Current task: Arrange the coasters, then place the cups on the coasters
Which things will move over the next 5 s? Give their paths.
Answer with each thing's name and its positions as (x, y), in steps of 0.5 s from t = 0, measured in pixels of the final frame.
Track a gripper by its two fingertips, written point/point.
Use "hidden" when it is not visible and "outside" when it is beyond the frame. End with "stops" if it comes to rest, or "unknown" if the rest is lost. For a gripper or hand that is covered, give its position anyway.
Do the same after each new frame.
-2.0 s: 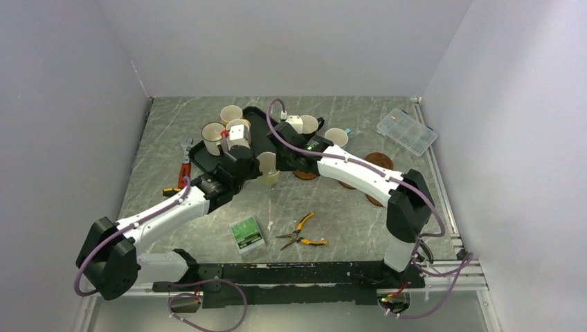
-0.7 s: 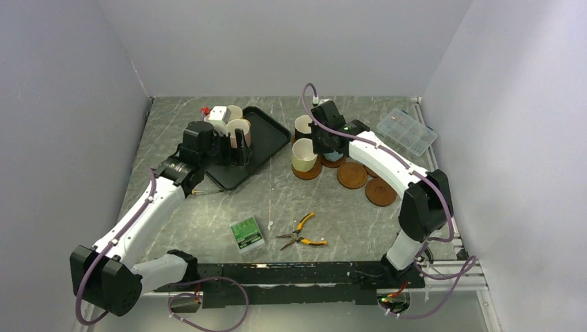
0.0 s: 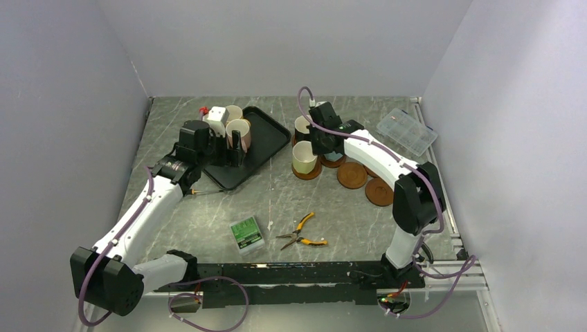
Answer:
robot's left gripper: (221, 150)/(245, 153) (221, 150)/(244, 154) (221, 150)/(244, 154) (222, 151)/(245, 155) (221, 151)/(244, 155) (217, 148)/(240, 147) (220, 116)/(237, 113) (226, 122)/(239, 122) (230, 128)/(238, 129) (237, 138)/(244, 138) (233, 142)/(243, 141)
robot's right gripper: (316, 150)/(317, 150) (318, 150)/(318, 150) (318, 149)/(318, 149) (314, 147)/(319, 147) (310, 146)/(319, 145) (312, 134)/(324, 133) (336, 135)/(349, 135) (341, 142)/(353, 143) stops

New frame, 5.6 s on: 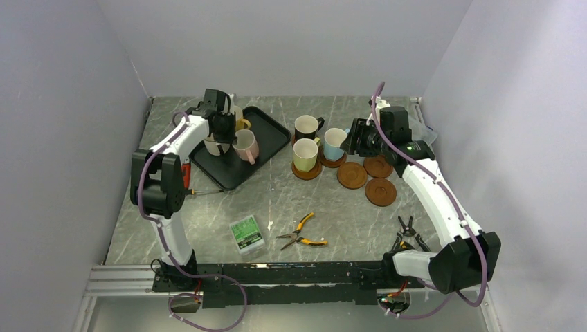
pink mug: (246, 146) (258, 153) (272, 187) (274, 188) (274, 188) (300, 182) (349, 171) (363, 165) (361, 164) (359, 165) (356, 165)
robot's left gripper: (236, 142)/(237, 142) (246, 145)/(246, 145) (263, 181)/(263, 181) (264, 181)/(264, 181) (265, 179)/(265, 179) (252, 166)/(277, 172) (208, 139)/(233, 139) (195, 145)/(220, 144) stops
robot's right gripper: (342, 146)/(354, 147) (311, 149)/(325, 148) (282, 171)/(297, 169) (281, 176)/(291, 174) (286, 178)/(286, 178) (314, 173)/(314, 173) (366, 166)/(367, 166) (379, 160)/(379, 160) (375, 159)/(375, 159) (371, 160)/(372, 160) (368, 160)/(368, 160)

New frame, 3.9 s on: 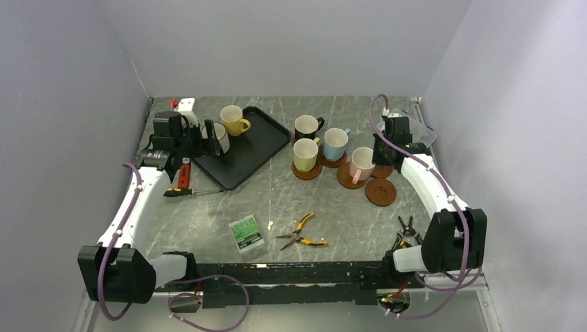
white mug with black rim and handle: (216, 138) (216, 138) (216, 138) (216, 138) (216, 138) (216, 138) (216, 138) (216, 138) (216, 141) (225, 145) (255, 169)
robot's left gripper: (195, 144)/(219, 144) (195, 143)/(219, 142) (195, 143)/(220, 142) (195, 143)/(220, 142) (195, 144)/(220, 143) (196, 144)/(220, 142) (196, 143)/(212, 136) (200, 136)/(209, 132) (205, 141)/(205, 141) (206, 145)/(206, 145) (249, 172)/(249, 172)
robot's right gripper: (376, 159)/(376, 159) (372, 159)/(372, 159) (368, 160)/(368, 160) (368, 159)/(369, 159) (365, 158)/(372, 159) (360, 152)/(381, 154) (362, 143)/(385, 144) (360, 143)/(382, 143) (359, 143)/(381, 143) (348, 141)/(370, 142) (291, 161)/(311, 159)

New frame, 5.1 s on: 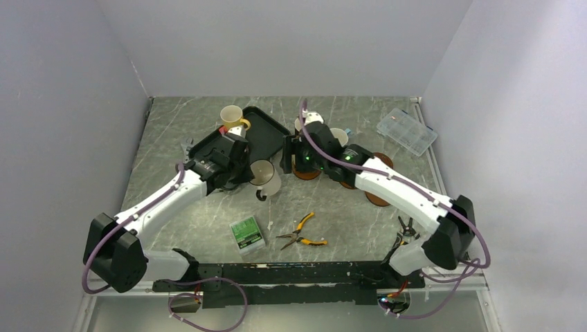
white mug with black rim and handle: (265, 179) (270, 180) (277, 179) (301, 161) (363, 149) (375, 159) (385, 170) (388, 179) (385, 181) stops
robot's left gripper: (252, 175)/(252, 175) (259, 178)/(259, 178) (259, 177)/(266, 176) (264, 156)/(285, 155) (231, 144)/(251, 142) (210, 147)/(232, 145) (206, 152)/(230, 151) stops
robot's right gripper: (282, 164)/(301, 161) (275, 175)/(287, 172) (286, 174)/(288, 173) (312, 153)/(313, 152) (378, 145)/(379, 145) (410, 169)/(412, 170) (408, 177)/(409, 177) (404, 181)/(405, 181) (399, 178)/(400, 178) stops

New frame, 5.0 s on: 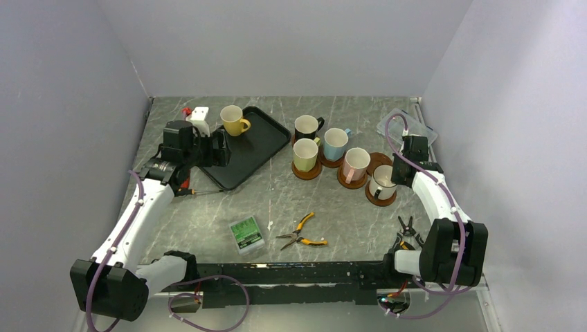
yellow mug: (234, 120) (234, 120) (234, 120) (234, 120) (234, 120) (234, 120) (233, 122) (233, 129) (254, 158) (267, 181) (293, 170)
robot's left gripper: (208, 152)/(232, 153) (209, 152)/(233, 154) (210, 152)/(233, 153) (211, 128)/(230, 122) (219, 119)/(231, 114) (217, 120)/(226, 115) (221, 121)/(222, 120) (217, 127)/(217, 127) (248, 165)/(248, 165) (257, 176)/(257, 176) (264, 176)/(265, 176)
robot's right gripper: (398, 180)/(399, 180) (395, 179)/(404, 180) (395, 173)/(411, 176) (399, 152)/(416, 157) (392, 138)/(409, 142) (387, 136)/(404, 140) (387, 136)/(402, 140) (372, 132)/(386, 134) (295, 152)/(309, 150) (276, 170)/(289, 167) (284, 173)/(285, 173)

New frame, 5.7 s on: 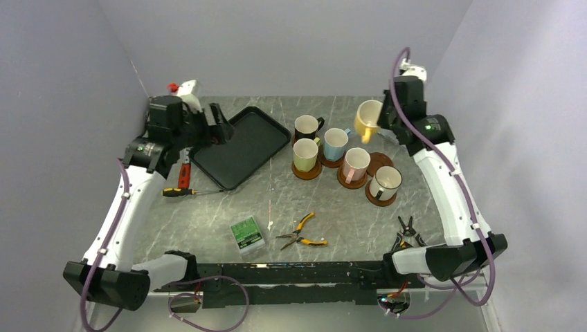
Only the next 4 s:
yellow mug: (369, 120) (385, 133) (385, 147) (383, 152) stops
robot's left gripper: (213, 134)/(236, 131) (179, 145)/(204, 139) (174, 149)/(200, 144) (176, 148)/(201, 144) (176, 148)/(201, 144) (176, 148)/(202, 144) (176, 148)/(202, 144) (161, 139)/(190, 134) (148, 145)/(178, 137)
robot's right gripper: (384, 116)/(385, 116) (409, 129)/(409, 129) (399, 147)/(399, 147) (397, 151)/(397, 152) (396, 154)/(397, 154) (395, 155)/(397, 156) (389, 148)/(403, 154) (386, 122)/(413, 128) (394, 128)/(424, 133)

